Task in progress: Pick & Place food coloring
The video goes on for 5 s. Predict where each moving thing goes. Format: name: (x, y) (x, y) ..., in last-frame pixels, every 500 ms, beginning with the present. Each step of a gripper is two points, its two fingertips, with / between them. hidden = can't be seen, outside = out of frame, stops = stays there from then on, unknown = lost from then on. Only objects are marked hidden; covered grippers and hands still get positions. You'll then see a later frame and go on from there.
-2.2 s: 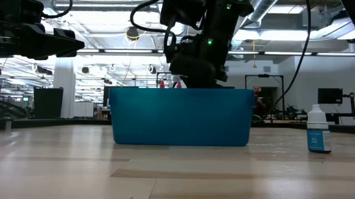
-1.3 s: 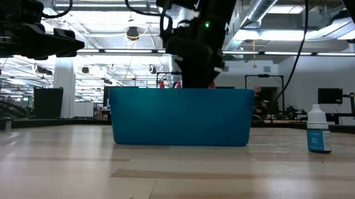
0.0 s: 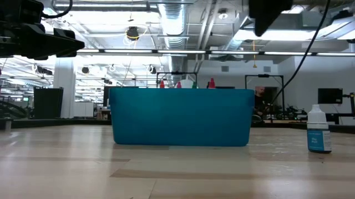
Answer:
blue food coloring bottle with white cap: (319, 130) (319, 130) (319, 130) (319, 130) (319, 130) (318, 130) (316, 119) (308, 83) (285, 46) (261, 16) (243, 18)
robot's right gripper: (253, 20)/(257, 36) (291, 36)/(295, 50) (297, 69)/(302, 74) (306, 99)/(311, 99) (321, 127)/(324, 125) (319, 138)/(321, 136) (316, 130)/(318, 130) (309, 88)/(310, 91) (281, 42)/(283, 47) (259, 19)/(261, 25) (241, 22)/(243, 28)

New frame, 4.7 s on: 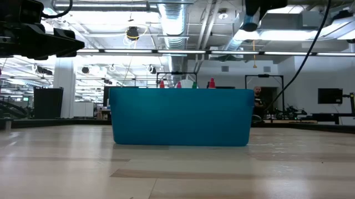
blue food coloring bottle with white cap: (254, 14) (230, 24) (198, 38) (189, 45) (193, 54) (196, 66) (194, 76) hidden hidden hidden hidden
robot's right gripper: (253, 16)/(255, 22) (231, 27)/(232, 32) (191, 36)/(190, 41) (183, 43)/(184, 48) (198, 54)/(198, 58) (198, 69)/(198, 71) (195, 79)/(196, 80) (188, 99)/(189, 100) (191, 116)/(192, 116) (188, 123)/(192, 122) (186, 117)/(191, 117)

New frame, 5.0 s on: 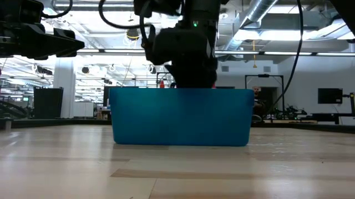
robot's right gripper: (186, 117)/(191, 117) (202, 77)/(205, 80) (232, 40)/(239, 46) (263, 11)/(272, 20) outside outside outside outside outside outside outside

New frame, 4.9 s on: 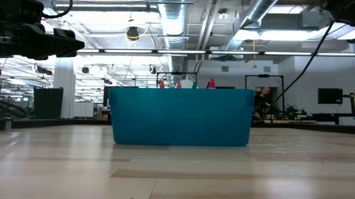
robot's right gripper: outside outside outside outside outside outside outside outside (335, 103)/(341, 106) (339, 143)/(343, 139) outside/(353, 141)

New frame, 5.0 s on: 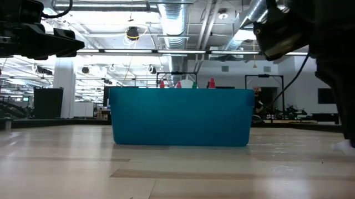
blue food coloring bottle with white cap: (354, 148) (354, 148) (352, 148) (350, 149) (339, 146) (299, 128) (296, 103) (288, 105) (282, 105) (272, 96) (266, 110)
robot's right gripper: outside/(353, 141) outside outside outside (299, 149)/(301, 147) (266, 122)/(270, 122) (278, 92)/(283, 93) (268, 102)/(273, 103) (271, 96)/(274, 97) (262, 92)/(265, 93) (257, 105)/(260, 105)

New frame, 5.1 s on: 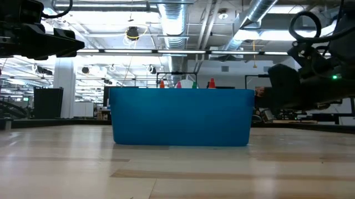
blue food coloring bottle with white cap: (265, 112) (261, 117) (255, 125) (259, 125) stops
robot's right gripper: (257, 104)/(259, 105) (252, 110)/(255, 110) (247, 118)/(250, 118) (244, 121)/(254, 121) (245, 128)/(256, 126) (259, 116)/(266, 113) (301, 94)/(300, 92) (288, 49)/(286, 57) (268, 49)/(260, 57) (255, 67)/(246, 72) (259, 90)/(251, 92)

